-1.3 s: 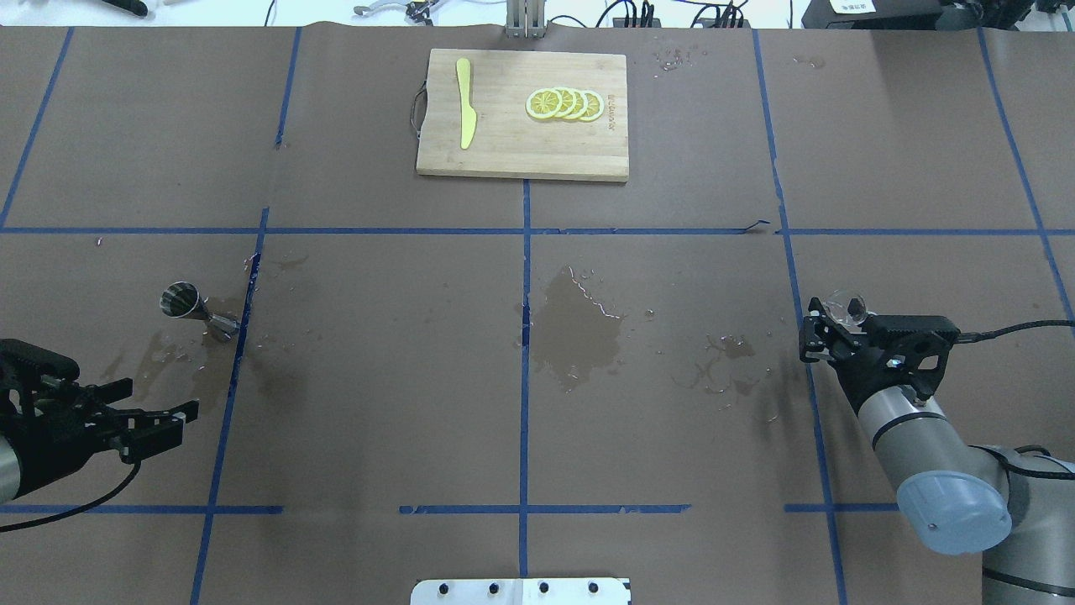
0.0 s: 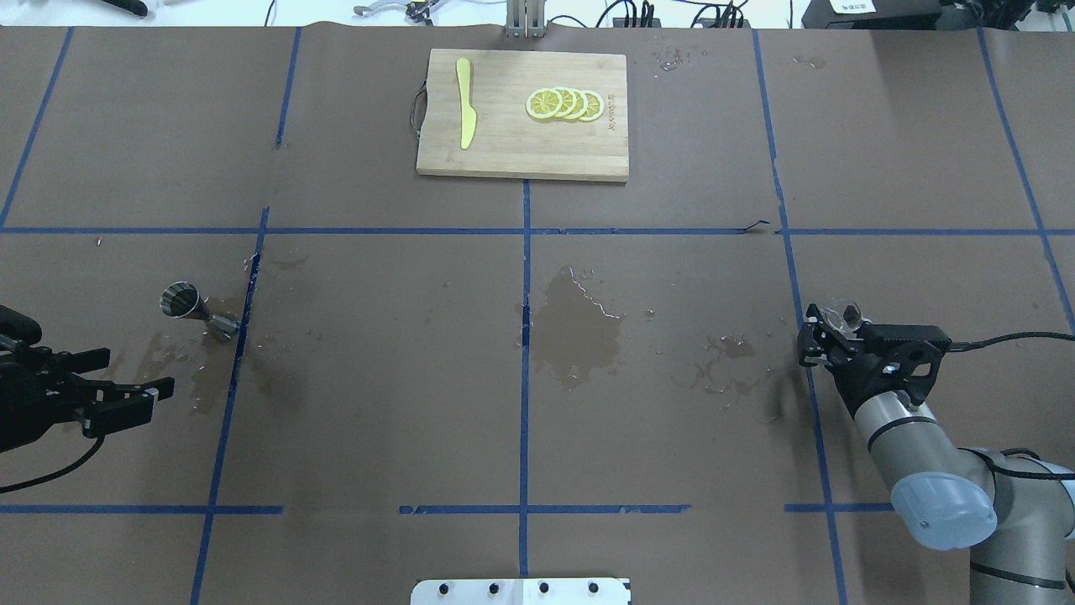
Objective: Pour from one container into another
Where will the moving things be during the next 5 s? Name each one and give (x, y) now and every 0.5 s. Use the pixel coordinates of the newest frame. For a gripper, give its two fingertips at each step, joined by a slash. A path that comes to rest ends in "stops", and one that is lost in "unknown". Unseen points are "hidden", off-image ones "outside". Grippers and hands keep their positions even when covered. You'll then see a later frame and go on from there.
robot's left gripper: (113, 358)/(172, 386) (107, 359)/(166, 387) (106, 357)/(165, 385) (110, 360)/(166, 389) (100, 364)/(153, 393) (103, 392)/(156, 422) (87, 352)/(151, 388) (13, 165)/(90, 216) outside/(3, 110) outside outside
robot's right gripper: (811, 307)/(844, 308) (807, 309)/(847, 310) (796, 314)/(857, 315) (807, 317)/(870, 317) (810, 336)/(873, 334) (835, 377)/(900, 372) (845, 414)/(911, 407) (853, 430)/(927, 421) (862, 397)/(941, 385) (889, 304)/(970, 282) (984, 215)/(1060, 193)

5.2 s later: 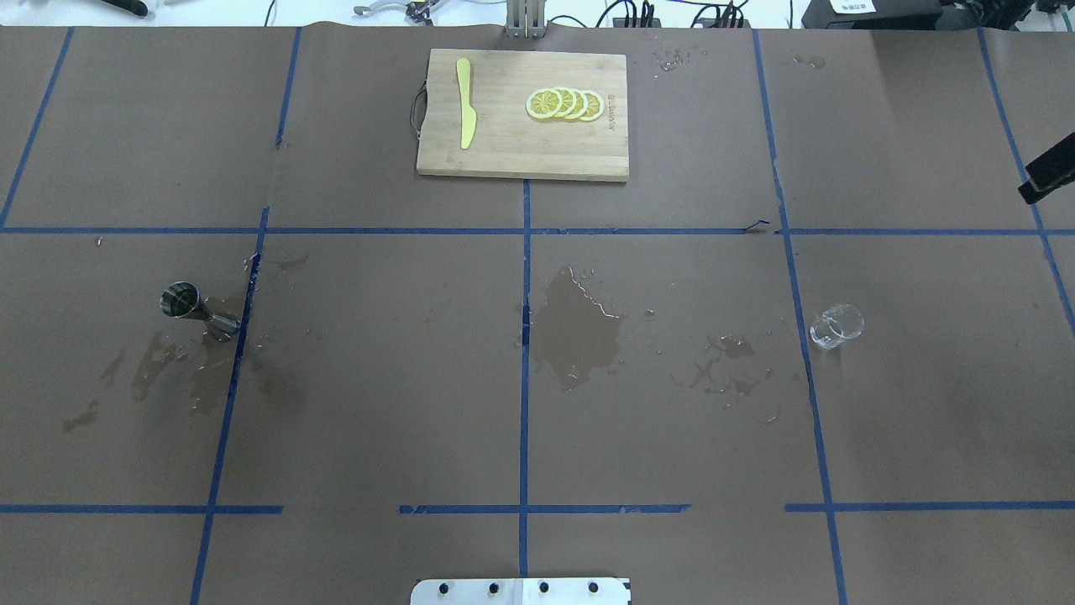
robot's right gripper: (1028, 200)/outside outside outside outside outside outside outside outside outside outside outside

